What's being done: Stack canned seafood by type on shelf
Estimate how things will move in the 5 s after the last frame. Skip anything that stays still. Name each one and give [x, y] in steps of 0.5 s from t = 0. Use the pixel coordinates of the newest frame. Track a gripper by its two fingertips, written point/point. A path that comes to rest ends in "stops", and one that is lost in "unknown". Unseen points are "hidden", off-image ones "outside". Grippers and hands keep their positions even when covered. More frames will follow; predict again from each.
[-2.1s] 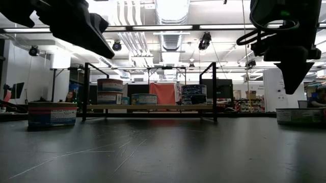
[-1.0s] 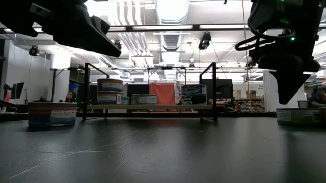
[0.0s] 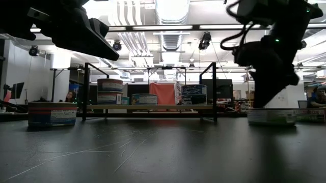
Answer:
green tuna can: [271, 117] [257, 117] [250, 117] [250, 117] [250, 117] [238, 118] [231, 119] [234, 119] [244, 119] stops
left gripper: [117, 58]/[116, 59] [121, 56]/[120, 57] [134, 51]/[132, 52] [146, 46]/[145, 47] [154, 43]/[152, 44] [156, 41]/[155, 43] [169, 51]/[168, 52] [190, 66]/[189, 67] [210, 84]/[208, 85] [228, 96]/[226, 97] [229, 104]/[228, 105]
right gripper: [258, 109]/[255, 108] [235, 104]/[232, 103] [231, 96]/[229, 95] [241, 97]/[239, 95] [247, 105]/[244, 104] [238, 109]/[235, 108] [238, 109]/[235, 107] [251, 108]/[248, 106] [269, 104]/[266, 102] [272, 96]/[269, 94] [276, 101]/[273, 99]

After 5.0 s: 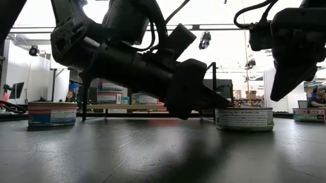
green tuna can: [244, 119] [242, 118] [240, 109] [236, 103] [237, 103] [237, 103] [237, 103] [237, 103] [226, 91] [199, 64] [169, 56]
left gripper: [229, 104]/[228, 105] [229, 105]/[227, 106] [227, 110]/[226, 111] [222, 124]/[221, 125] [223, 122]/[222, 123] [223, 121]/[222, 123] [223, 121]/[222, 122] [223, 122]/[222, 123] [204, 97]/[203, 98] [158, 33]/[157, 35] [115, 0]/[113, 1]
right gripper: [276, 101]/[273, 99] [281, 99]/[277, 97] [269, 99]/[265, 95] [270, 98]/[262, 85] [276, 90]/[266, 67] [265, 70]/[243, 58] [255, 75]/[226, 68] [249, 98]/[224, 91] [237, 86]/[220, 79] [207, 60]/[201, 50] [174, 53]/[173, 48]

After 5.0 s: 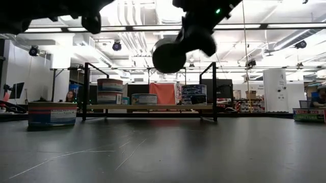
green tuna can: [169, 56] [170, 71] [169, 86] [170, 91] [170, 92] [169, 94] [169, 96] [169, 98] stops
left gripper: [115, 0]/[113, 1] [108, 0]/[106, 0] [110, 3]/[108, 4] [110, 4]/[108, 6] [110, 6]/[108, 7] [110, 7]/[108, 9] [110, 8]/[109, 10] [111, 9]/[109, 11] stops
right gripper: [174, 53]/[173, 48] [174, 70]/[173, 65] [172, 87]/[171, 81] [172, 93]/[172, 86] [170, 95]/[171, 88] [168, 97]/[169, 88] [166, 92]/[167, 85] [163, 87]/[165, 82] [160, 83]/[162, 79] [163, 88]/[164, 85] [165, 94]/[166, 91]

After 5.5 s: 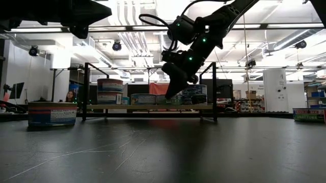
left gripper: [112, 11]/[110, 13] [112, 13]/[111, 15] [116, 31]/[114, 32] [131, 31]/[130, 32] [145, 20]/[144, 21] [151, 8]/[150, 9] [145, 12]/[144, 14] [143, 21]/[142, 22] [140, 17]/[138, 18] [140, 16]/[138, 17] [143, 18]/[142, 19]
right gripper: [168, 99]/[168, 97] [164, 89]/[164, 87] [169, 79]/[168, 76] [187, 67]/[185, 64] [212, 45]/[209, 43] [235, 33]/[232, 30] [257, 54]/[254, 51] [264, 71]/[261, 69] [274, 76]/[271, 75] [298, 80]/[295, 79] [325, 88]/[325, 86]

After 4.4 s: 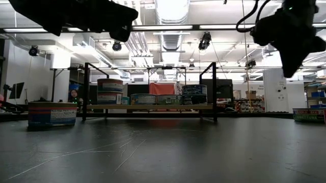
red pull-tab can: hidden hidden hidden hidden hidden hidden [314, 118] [263, 119] [245, 119] [232, 119] [247, 118]
left gripper: [138, 14]/[135, 15] [144, 21]/[143, 22] [139, 11]/[138, 12] [140, 14]/[138, 15] [140, 16]/[139, 17] [140, 16]/[139, 17] [140, 16]/[139, 17] [143, 18]/[141, 20] [155, 27]/[153, 29] [171, 37]/[170, 39] [198, 63]/[197, 63]
right gripper: [288, 78]/[285, 77] [325, 87]/[325, 85] [323, 92]/[323, 90] [314, 96]/[311, 95] [308, 98]/[304, 97] outside [308, 109]/[304, 108] [250, 109]/[246, 108] [246, 108]/[243, 107] [250, 107]/[247, 106] [263, 100]/[260, 98]

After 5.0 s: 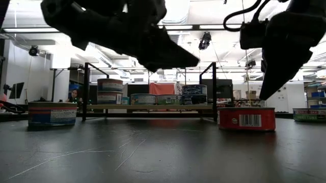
red pull-tab can: [247, 118] [247, 118] [241, 119] [236, 119] [230, 119] [228, 114] [226, 110] [224, 105] [214, 104] [216, 94] [186, 46]
left gripper: [198, 63]/[197, 63] [215, 91]/[214, 91] [215, 96]/[213, 96] [215, 101]/[213, 100] [214, 105]/[212, 104] [213, 107]/[211, 106] [211, 109]/[209, 108] [210, 111]/[207, 110] [208, 116]/[205, 114] [206, 109]/[204, 108] [163, 60]/[160, 60]
right gripper: [263, 100]/[260, 98] [267, 108]/[263, 107] [264, 104]/[260, 100] [261, 100]/[257, 93] [258, 96]/[254, 85] [247, 96]/[252, 92] [236, 96]/[250, 98] [225, 97]/[248, 104] [221, 100]/[239, 102] [225, 92]/[235, 90] [193, 45]/[200, 46]

